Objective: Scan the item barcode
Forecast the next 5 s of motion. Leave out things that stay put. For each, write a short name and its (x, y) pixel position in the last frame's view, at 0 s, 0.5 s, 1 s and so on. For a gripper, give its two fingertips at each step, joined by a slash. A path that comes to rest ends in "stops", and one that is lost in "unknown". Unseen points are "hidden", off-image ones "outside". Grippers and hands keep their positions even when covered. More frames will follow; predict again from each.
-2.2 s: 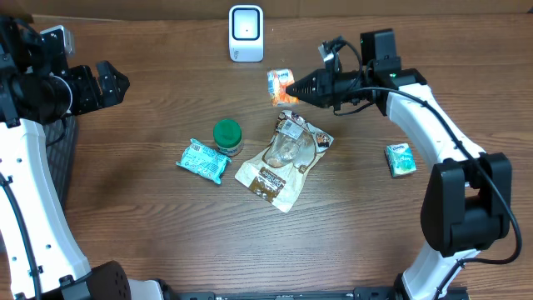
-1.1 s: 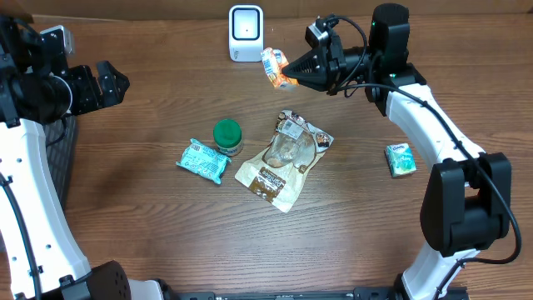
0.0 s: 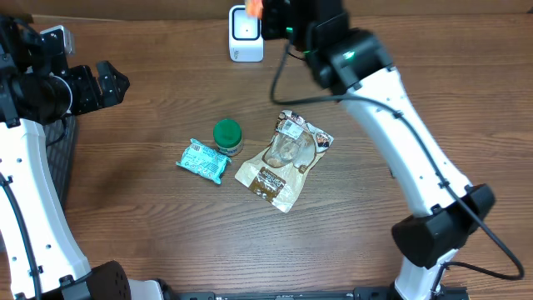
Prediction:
orange tissue pack: (256, 3) hidden hidden hidden hidden (285, 68) (360, 111) (389, 136) (394, 146) (394, 148) (385, 152)
robot's right gripper: (269, 6)/(269, 6) (249, 0)/(249, 0) (249, 25)/(249, 25) (249, 27)/(249, 27) (240, 33)/(240, 33) (302, 79)/(302, 79) (379, 114)/(379, 114) (395, 141)/(395, 141) (401, 150)/(406, 153) (399, 148)/(414, 157) (389, 157)/(400, 164)

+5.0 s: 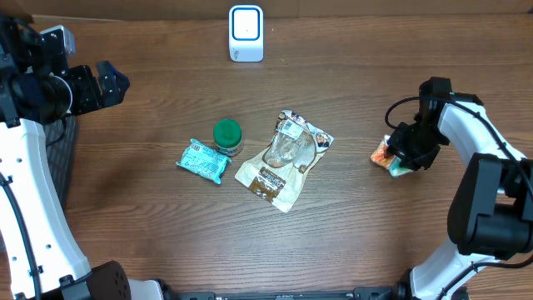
orange tissue pack: (385, 152) (406, 148) (406, 148) hidden hidden (406, 148) stops
small teal tissue pack: (398, 161) (419, 155) (428, 157) hidden hidden (428, 157) (428, 157) (428, 157) (428, 157) hidden hidden
beige and brown snack pouch: (284, 160) (284, 160) (284, 160) (284, 160) (282, 160) (276, 159) (272, 157) (269, 158) (267, 160) (261, 160) (250, 154)
robot's right gripper: (389, 157)/(400, 164) (410, 150)/(422, 159) (391, 116)/(419, 138) (349, 131)/(371, 146) (311, 154)/(326, 164) (298, 156)/(300, 157) (293, 145)/(293, 145) (291, 148)/(291, 148) (287, 150)/(291, 152) (276, 152)/(283, 155) (250, 140)/(256, 142)

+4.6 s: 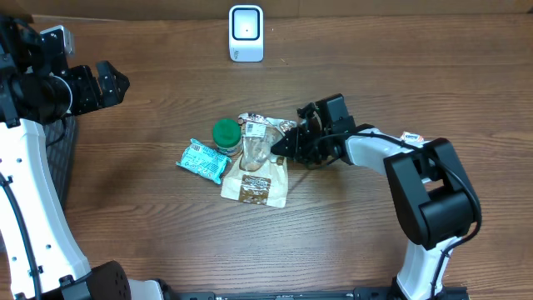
beige and brown snack pouch: (260, 160) (248, 152) (244, 155) (255, 144) (270, 115) (272, 110) (270, 103) (268, 100) (273, 51) (273, 27) (272, 24)
green-lidded jar: (227, 137) (216, 134) stops
robot's right gripper: (272, 150)/(278, 152) (249, 145)/(256, 148) (241, 154)/(244, 154) (257, 143)/(257, 143) (270, 118)/(270, 118) (270, 118)/(270, 118) (270, 116)/(270, 116) (269, 115)/(269, 115) (272, 67)/(272, 67) (272, 2)/(272, 2) (272, 16)/(272, 16)

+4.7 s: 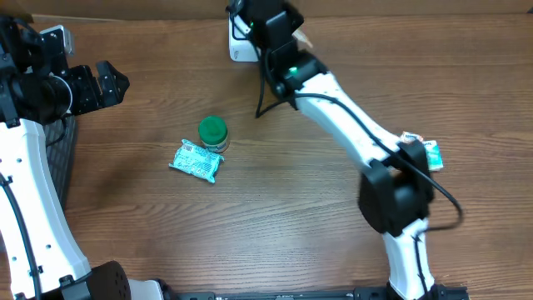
beige and brown snack pouch: (273, 21) (272, 26) (270, 31) (273, 37) (296, 46) (376, 65) (394, 96) (412, 128) (416, 133) stops
robot's right gripper: (273, 4)/(273, 4) (271, 27)/(271, 27) (271, 32)/(271, 32) (272, 37)/(272, 37) (280, 45)/(280, 45) (378, 70)/(378, 70) (420, 116)/(420, 116) (422, 129)/(436, 147) (418, 113)/(434, 128) (297, 109)/(318, 114) (224, 142)/(246, 144)

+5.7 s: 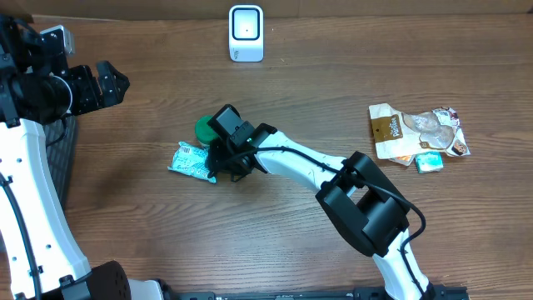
green-lidded jar: (210, 133) (211, 129) (220, 116) stops
light blue wipes packet: (196, 162) (208, 160) (241, 142) (252, 145) (264, 147) (261, 148) (272, 120) (285, 91) (290, 49) hidden hidden
robot's right gripper: (209, 166)/(222, 167) (223, 166)/(223, 166) (268, 140)/(268, 140) (280, 142)/(285, 140) (279, 142)/(291, 141) (268, 152)/(269, 152) (285, 133)/(286, 133) (299, 98)/(299, 98) (309, 98)/(309, 98) outside outside

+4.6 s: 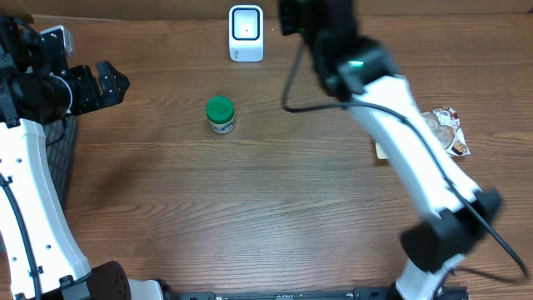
light blue wipes packet: hidden hidden (259, 14) (259, 14) (259, 13) (316, 40) (373, 67) (422, 115) (464, 161) (476, 168) (481, 171)
robot's right gripper: outside outside (269, 11)/(269, 11) (269, 11)/(269, 11) (269, 10)/(269, 10) (287, 14)/(288, 14) (377, 82)/(377, 82) (453, 132)/(453, 132) (444, 137)/(455, 149) (383, 103)/(401, 112) (244, 84)/(280, 74)

